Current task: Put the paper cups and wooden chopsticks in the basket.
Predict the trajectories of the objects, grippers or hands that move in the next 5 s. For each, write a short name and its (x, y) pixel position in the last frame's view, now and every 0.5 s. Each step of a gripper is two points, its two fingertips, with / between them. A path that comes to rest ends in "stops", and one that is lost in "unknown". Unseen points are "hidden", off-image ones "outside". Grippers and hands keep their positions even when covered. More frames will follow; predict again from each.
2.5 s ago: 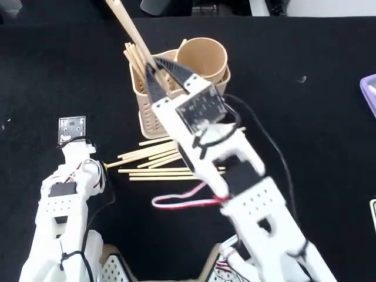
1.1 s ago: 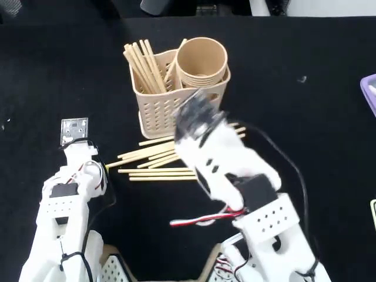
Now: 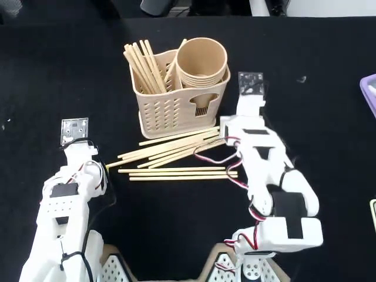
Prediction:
wooden chopstick: (197, 144) (197, 145) (197, 146) (197, 148) (196, 151) stops
right gripper: (236, 133)/(251, 133) (235, 133)/(250, 135) (234, 133)/(248, 138) (234, 131)/(247, 140) (233, 129)/(250, 139) (229, 126)/(247, 138) (227, 125)/(246, 135) (228, 124)/(247, 132) (233, 125)/(251, 131) (230, 129)/(248, 134) (230, 136)/(247, 140)

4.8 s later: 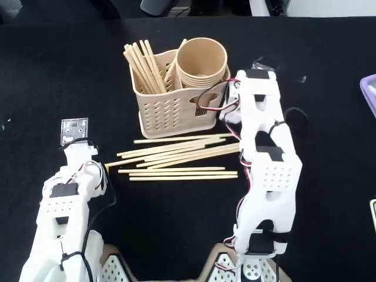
wooden chopstick: (183, 177) (183, 177) (183, 177) (183, 177) (183, 178) (183, 180) (183, 187) (183, 186) (183, 184) (182, 173) (179, 137)
wooden chopstick: (183, 173) (183, 173) (183, 173) (183, 173) (183, 174) (182, 177) (181, 184) (181, 182) (182, 180) (181, 170) (179, 133)
wooden chopstick: (184, 138) (183, 142) (182, 145) stops
wooden chopstick: (173, 148) (173, 152) (173, 155) stops
wooden chopstick: (189, 156) (189, 159) (189, 163) stops
wooden chopstick: (199, 157) (199, 161) (199, 165) stops
wooden chopstick: (196, 151) (195, 156) (194, 160) stops
right gripper: (229, 132)/(247, 135) (231, 143)/(248, 147) (226, 157)/(241, 156) (216, 166)/(229, 160) (198, 179)/(207, 168) (196, 183)/(202, 172) (194, 191)/(200, 179) (189, 189)/(194, 179) (183, 187)/(188, 179) (186, 178)/(190, 172) (181, 145)/(188, 140)

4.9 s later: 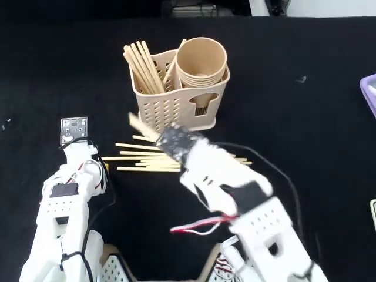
wooden chopstick: (179, 154) (179, 68) (149, 29) (159, 57) (164, 74) stops
wooden chopstick: (179, 151) (180, 63) (147, 28) (153, 60) (156, 79) stops
wooden chopstick: (182, 146) (182, 146) (182, 146) (182, 146) (182, 146) (182, 146) (182, 146) (182, 146) (179, 147) (176, 148) (175, 149)
wooden chopstick: (167, 150) (167, 150) (167, 150) (167, 150) (167, 150) (167, 150) (167, 150) (167, 150) (164, 152) (161, 154) (160, 154)
right gripper: (183, 160)/(189, 155) (173, 87)/(185, 83) (140, 34)/(153, 30) (153, 48)/(176, 40) (175, 84)/(201, 75) (210, 153)/(230, 147) (215, 154)/(234, 148) (214, 167)/(230, 160) (207, 169)/(222, 160) (201, 172)/(215, 160) (194, 175)/(206, 162)

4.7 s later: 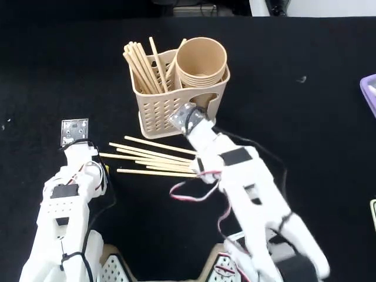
wooden chopstick: (170, 174) (168, 174) (165, 177) (163, 181) stops
wooden chopstick: (150, 159) (150, 159) (150, 159) (150, 159) (150, 159) (145, 142) (145, 137) stops
wooden chopstick: (188, 168) (188, 168) (188, 167) (188, 167) (187, 171) (186, 173) (185, 175) (184, 175) (183, 175) stops
wooden chopstick: (199, 172) (199, 171) (199, 171) (199, 171) (198, 175) (197, 179) (196, 183) (195, 185) stops
wooden chopstick: (194, 166) (194, 165) (194, 164) (194, 164) (193, 168) (191, 174) (189, 176) (188, 178) (186, 179) (184, 177) (184, 182)
right gripper: (199, 173)/(211, 160) (191, 176)/(202, 163) (186, 182)/(197, 167) (187, 184)/(199, 166) (189, 179)/(201, 164) (187, 182)/(198, 168) (183, 185)/(192, 172) (181, 186)/(190, 173) (180, 186)/(189, 174) (182, 187)/(192, 175) (182, 188)/(189, 177)

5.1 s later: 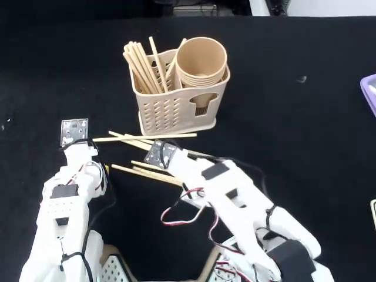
wooden chopstick: (163, 180) (161, 175) (153, 156) (149, 130) (141, 104) (120, 65) (120, 38) (140, 28) (142, 39) (146, 52) (153, 79)
wooden chopstick: (193, 187) (189, 186) (181, 172) (180, 151) (178, 131) (193, 201) stops
wooden chopstick: (184, 183) (184, 180) (178, 167) (178, 148) (175, 127) (154, 97) (136, 63) (148, 50) (149, 55) (149, 65) (147, 94)
right gripper: (182, 188)/(189, 178) (181, 187)/(187, 179) (179, 174)/(184, 167) (178, 154)/(183, 148) (174, 133)/(179, 127) (145, 101)/(154, 92) (119, 51)/(129, 43) (136, 37)/(147, 32) (143, 54)/(153, 48) (153, 69)/(165, 62) (182, 82)/(206, 66)

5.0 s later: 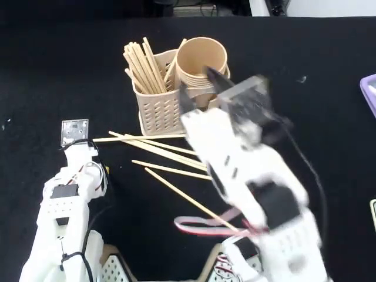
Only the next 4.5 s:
wooden chopstick: (145, 137) (145, 137) (145, 137) (147, 139) (148, 151) (147, 166) (147, 166) (147, 166) (145, 163) (143, 160)
wooden chopstick: (175, 148) (175, 148) (175, 148) (175, 148) (175, 148) (175, 148) (175, 148) (175, 148) (175, 144) (175, 140)
wooden chopstick: (157, 149) (157, 149) (157, 149) (157, 151) (157, 161) (157, 172) (157, 172) (157, 172) (155, 168) (153, 165)
wooden chopstick: (167, 156) (167, 156) (167, 156) (166, 159) (165, 166) (165, 173) (165, 173) (165, 173) (161, 170) (157, 167)
left gripper: (88, 166)/(93, 166) (88, 145)/(94, 145) (87, 133)/(93, 133) (93, 140)/(98, 141) (98, 160)/(103, 161) (96, 170)/(102, 172) (112, 186)/(123, 194) (109, 176)/(126, 187) (113, 170)/(128, 185) (117, 163)/(130, 183)
right gripper: (182, 82)/(206, 66) (231, 143)/(252, 138) (251, 169)/(270, 168) (249, 170)/(267, 168) stops

